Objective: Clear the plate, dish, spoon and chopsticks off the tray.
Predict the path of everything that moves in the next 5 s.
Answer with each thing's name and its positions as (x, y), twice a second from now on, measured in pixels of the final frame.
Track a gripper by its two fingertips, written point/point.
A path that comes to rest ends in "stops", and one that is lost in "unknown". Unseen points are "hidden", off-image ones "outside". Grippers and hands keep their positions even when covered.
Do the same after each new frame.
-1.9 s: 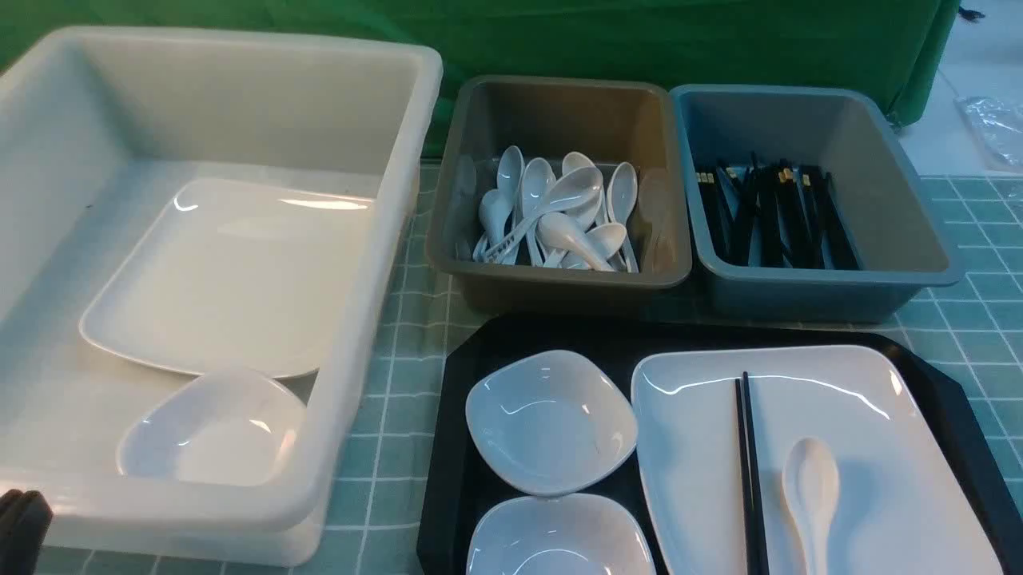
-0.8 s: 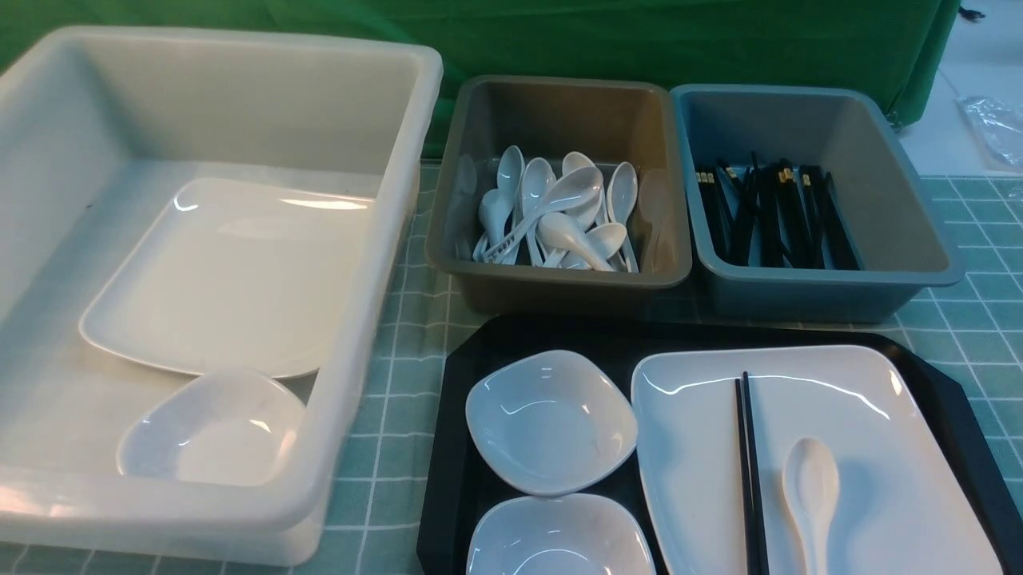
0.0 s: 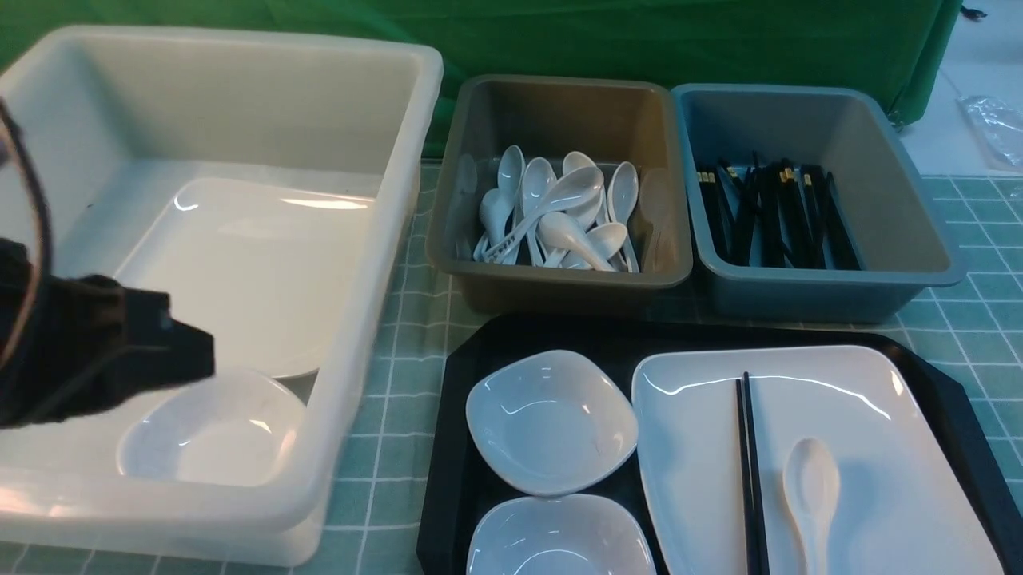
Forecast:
white soup spoon: (812, 505) (812, 505) (812, 505) (803, 431) (674, 163) (599, 193) (588, 216) stops
pair of black chopsticks: (753, 487) (753, 487) (753, 487) (753, 487) (753, 487) (753, 487) (753, 487) (767, 487) (796, 152) (791, 216) (791, 216)
robot's left gripper: (205, 365)/(207, 365) (380, 531)/(380, 531) (385, 528)/(385, 528) (368, 524)/(369, 524) (338, 516)/(339, 517) (340, 513)/(341, 513) (347, 511)/(349, 512) (347, 515)/(348, 515) (352, 513)/(353, 513) (371, 515)/(372, 516) (498, 481)/(502, 483)
robot's right gripper: outside (909, 548)/(972, 552) (782, 561)/(852, 554) (804, 514)/(824, 511) (653, 141)/(671, 140) (647, 198)/(696, 191) (736, 421)/(780, 414) (757, 509)/(773, 505) (778, 145)/(796, 146) (751, 123)/(811, 127) (966, 127)/(970, 127)

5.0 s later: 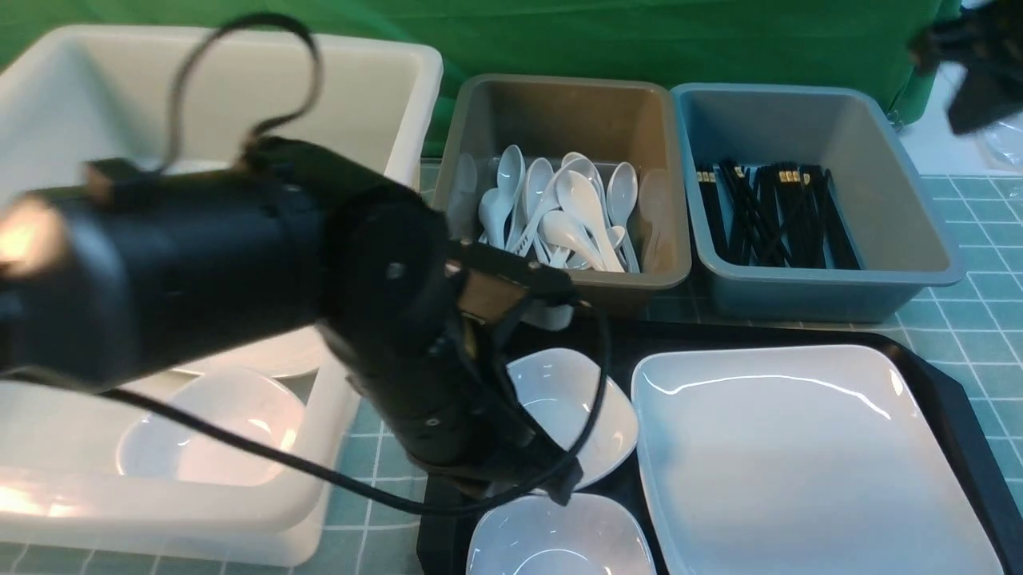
small white dish: (561, 561) (561, 561) (571, 561) (565, 521) (312, 341) (186, 306) (183, 390) (206, 428) stops
robot's left gripper: (498, 481)/(502, 483) (486, 481)/(541, 524) (504, 536)/(522, 548) (503, 485)/(506, 487) (359, 251)/(362, 252) (85, 314)/(89, 313) (115, 392)/(124, 391) (58, 367)/(138, 354) (490, 394)/(493, 395) (557, 467)/(591, 514) (552, 465)/(577, 505)
robot's right gripper: (966, 127)/(970, 127) outside outside outside outside outside outside outside outside outside outside

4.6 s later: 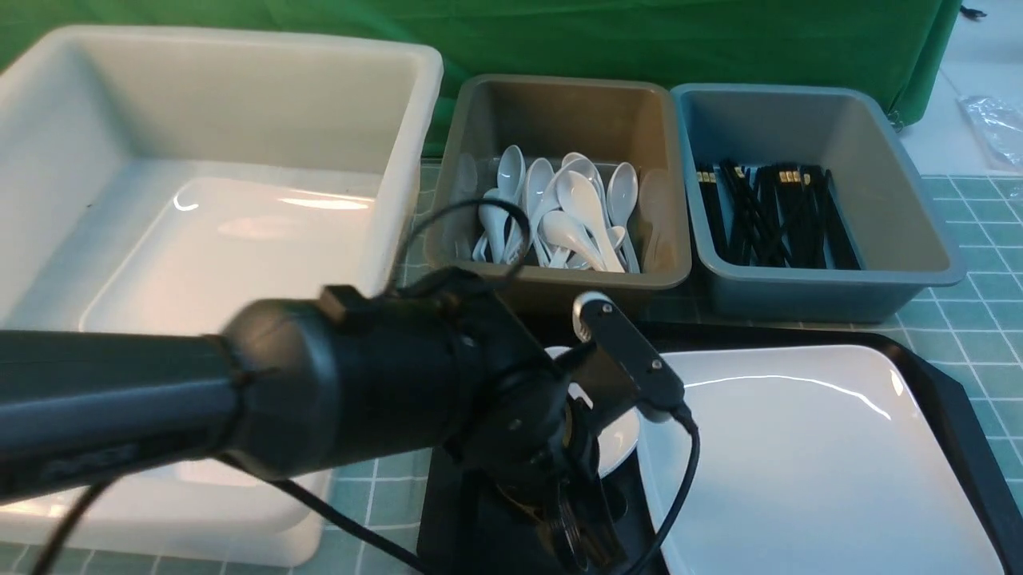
small white dish: (553, 418) (534, 409) (515, 399) (415, 406) (315, 412) (216, 418) stops
robot's left gripper: (553, 464)/(589, 520) (560, 471)/(573, 491) (573, 412)/(576, 415) (303, 141)/(307, 143) (252, 358)/(254, 359) (228, 364)/(270, 385) (325, 300)/(347, 306) (329, 311)/(330, 312) (566, 393)/(568, 394) (600, 396)/(657, 408) (608, 377)/(668, 386)

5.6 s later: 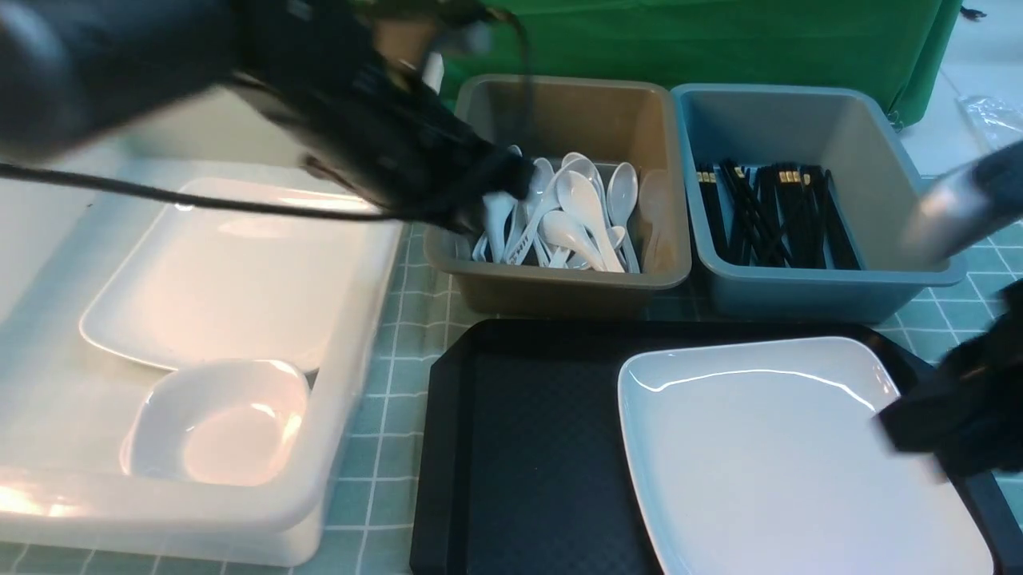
large white square plate: (794, 470) (782, 478) (772, 486) (772, 486) (767, 483) (740, 469) (710, 466) (667, 505) (665, 508) (673, 492) (688, 465)
robot's left gripper: (471, 218)/(473, 218) (320, 332)/(322, 332) (318, 347)/(319, 347) (337, 350)/(339, 350) (333, 368)/(334, 368) (333, 368)/(334, 368) (330, 367)/(331, 368) (332, 358)/(333, 358) (332, 354)/(334, 355) (333, 352)/(335, 352) (332, 364)/(333, 365)
robot's right gripper: (893, 423)/(915, 407) (722, 519)/(727, 515) (620, 547)/(622, 545) (873, 386)/(875, 385) (840, 382)/(894, 377) (835, 392)/(862, 390) (856, 373)/(869, 374) (838, 472)/(849, 474) (817, 462)/(865, 470) (798, 481)/(827, 484) (811, 432)/(829, 433)

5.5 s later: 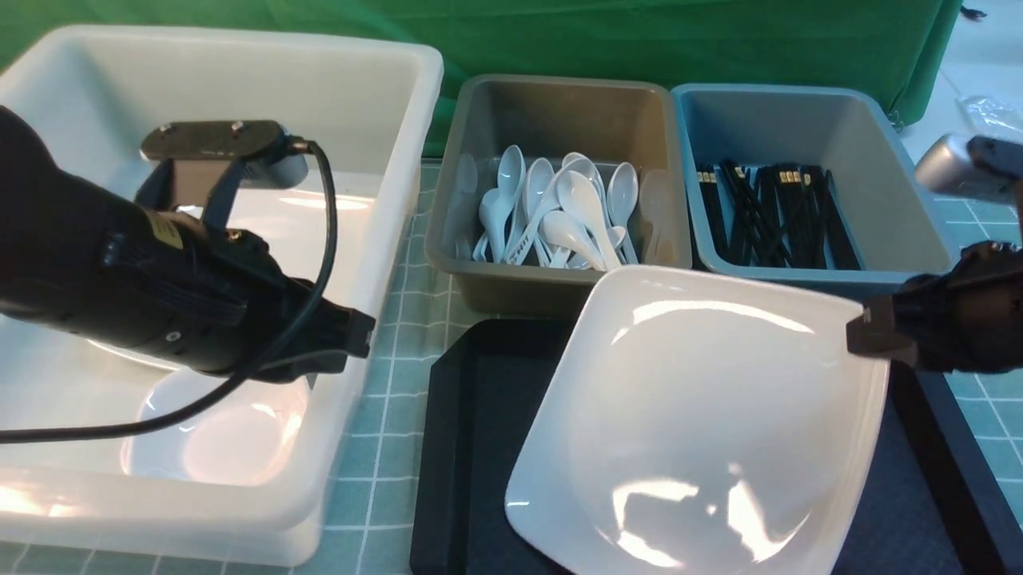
large white square plate: (703, 438) (596, 322) (489, 207) (388, 122) (315, 160) (242, 197) (227, 222) (234, 227) (239, 234) (245, 241) (225, 266)
robot's left gripper: (335, 351)/(337, 352) (321, 346)/(322, 346) (156, 271)/(157, 271) (108, 236)/(109, 236) (104, 252)/(106, 252) (104, 252)/(106, 252) (104, 252)/(106, 252) (104, 252)/(106, 252) (107, 268)/(109, 268) stops
robot's right gripper: (856, 334)/(863, 335) (863, 252)/(870, 252) (813, 38)/(819, 39) outside (369, 79)/(375, 80) (358, 90)/(364, 90) (336, 110)/(342, 109) (328, 121)/(353, 115) (333, 171)/(358, 164) (367, 177)/(391, 172) (404, 173)/(429, 166)

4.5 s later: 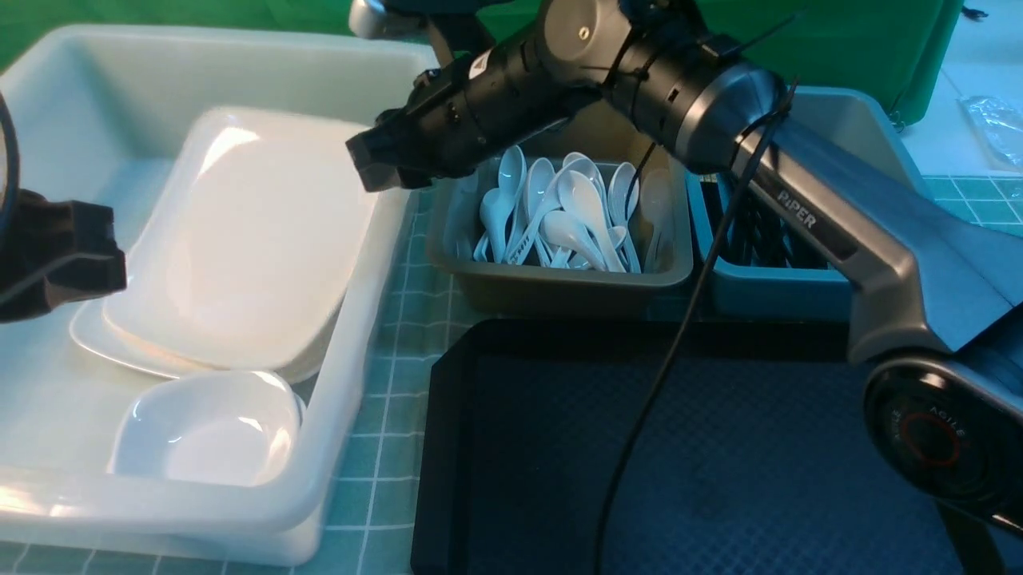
large white square plate: (245, 241) (225, 266) (221, 276) (222, 277) (223, 278) (224, 278) (224, 278) (224, 277) (225, 275) (224, 274) (217, 280)
robot's left gripper: (107, 269)/(109, 269) (106, 267)/(108, 267) (84, 255)/(86, 255) (68, 147)/(69, 147) (103, 204)/(104, 204) (133, 188)/(134, 187) (152, 183)/(153, 182) (120, 352)/(121, 351) (77, 306)/(78, 306) (120, 342)/(122, 341) (86, 270)/(87, 270)
robot's right gripper: (367, 177)/(391, 172) (404, 173)/(429, 166) outside (901, 4)/(905, 1) outside outside outside outside outside outside outside

